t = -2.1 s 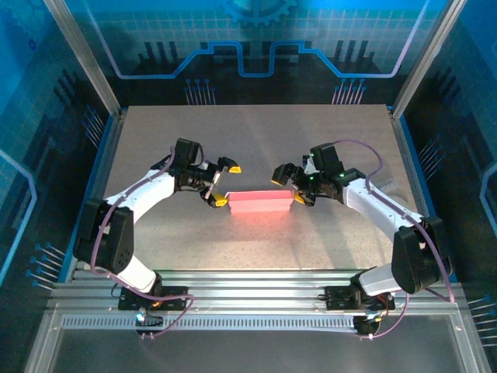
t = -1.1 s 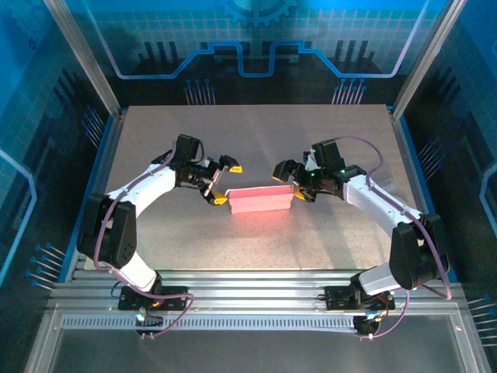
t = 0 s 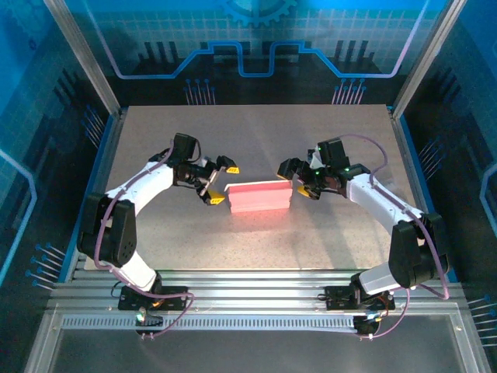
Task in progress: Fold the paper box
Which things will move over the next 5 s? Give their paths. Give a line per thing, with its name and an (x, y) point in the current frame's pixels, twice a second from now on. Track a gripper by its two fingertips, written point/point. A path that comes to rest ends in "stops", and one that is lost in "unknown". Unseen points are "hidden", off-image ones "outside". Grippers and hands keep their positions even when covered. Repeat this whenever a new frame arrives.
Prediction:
robot's left gripper: (224, 196)/(238, 173) (211, 185)/(227, 170) (219, 187)/(234, 176) (224, 188)/(238, 178) (228, 189)/(242, 179) (229, 189)/(243, 178) (230, 189)/(244, 178) (229, 189)/(244, 179) (226, 191)/(241, 181) (220, 191)/(236, 183) (219, 180)/(230, 177)
robot's right gripper: (279, 174)/(297, 188) (283, 179)/(304, 185) (283, 182)/(303, 188) (277, 181)/(297, 186) (275, 183)/(295, 187) (274, 183)/(293, 187) (274, 183)/(293, 186) (275, 183)/(292, 186) (274, 184)/(290, 187) (275, 191)/(291, 193) (280, 188)/(297, 189)

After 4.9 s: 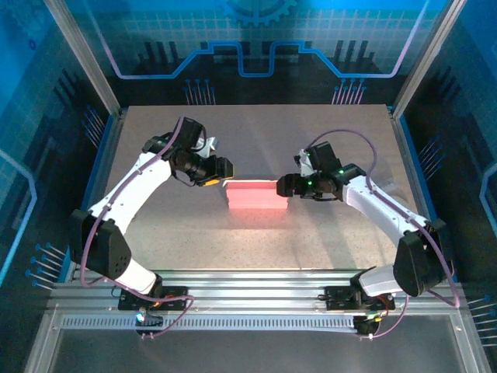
robot's left gripper: (219, 180)/(232, 176) (218, 183)/(228, 184) (218, 186)/(225, 187) (225, 185)/(228, 185) (226, 185)/(227, 185) (227, 186)/(227, 186) (227, 186)/(227, 186) (228, 186)/(228, 186) (227, 187)/(228, 187) stops
robot's right gripper: (279, 190)/(296, 192) (278, 178)/(295, 177) (277, 181)/(293, 180) (276, 182)/(290, 181) (276, 182)/(290, 181) (277, 181)/(290, 181) (277, 181)/(290, 181) (278, 181)/(290, 180) stops

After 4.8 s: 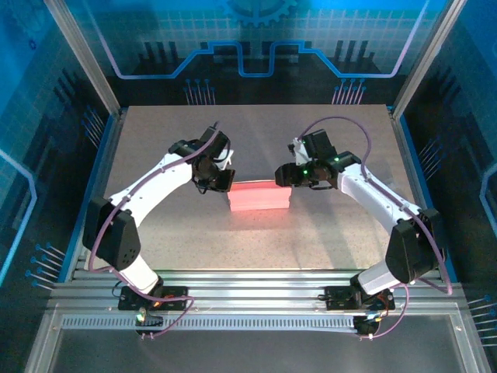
pink paper box: (259, 196) (263, 199) (266, 201) (269, 200) stops
robot's left gripper: (227, 189)/(228, 189) (229, 190)/(230, 190) (234, 192)/(234, 192) (237, 194)/(237, 194) (234, 197)/(241, 197) (240, 185)/(246, 185) (243, 190)/(248, 190) stops
robot's right gripper: (277, 180)/(290, 179) (277, 176)/(293, 177) (284, 177)/(299, 178) (291, 185)/(305, 187) (292, 186)/(306, 187) (292, 186)/(305, 188) (291, 187)/(305, 189) (291, 189)/(305, 190) (298, 183)/(312, 186) (285, 184)/(296, 188) (285, 187)/(296, 191)

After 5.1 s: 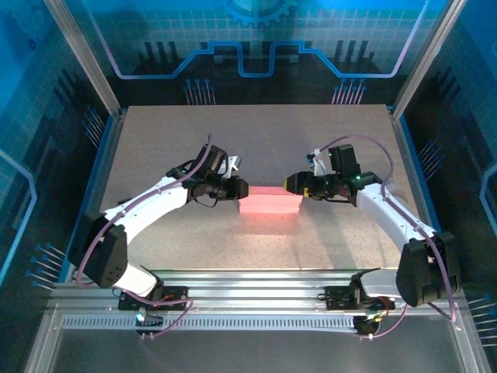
robot's left gripper: (243, 194)/(248, 193) (245, 189)/(251, 188) (247, 187)/(253, 186) (247, 192)/(252, 191) (250, 175)/(261, 173) (214, 184)/(233, 184) (205, 199)/(223, 206) (211, 195)/(228, 202) stops
robot's right gripper: (285, 187)/(296, 191) (283, 184)/(295, 187) (280, 184)/(291, 186) (280, 187)/(292, 190) (268, 183)/(285, 180) (262, 191)/(280, 174) (256, 200)/(268, 183) (258, 201)/(268, 187) (258, 202)/(267, 190) (260, 205)/(268, 195) (260, 202)/(267, 194)

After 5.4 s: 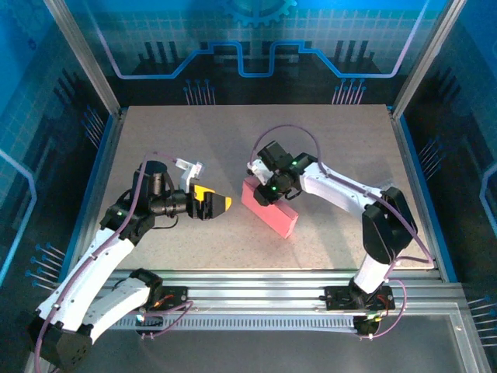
pink paper box: (269, 207) (266, 203) (263, 199) (261, 198) (261, 202) (262, 205) stops
robot's left gripper: (215, 193)/(230, 201) (215, 193)/(230, 201) (215, 194)/(230, 200) (215, 194)/(230, 200) (215, 195)/(231, 201) (215, 195)/(231, 201) (216, 195)/(231, 201) (206, 191)/(226, 195) (174, 185)/(201, 185) (154, 187)/(181, 185) (164, 177)/(189, 177)
robot's right gripper: (260, 199)/(266, 194) (269, 187)/(275, 187) (266, 185)/(272, 188) (264, 185)/(270, 189) (262, 184)/(273, 190) (267, 192)/(280, 198) (271, 193)/(287, 198) (281, 183)/(305, 181) (307, 181)/(335, 177) (327, 182)/(355, 181) (321, 177)/(348, 174)

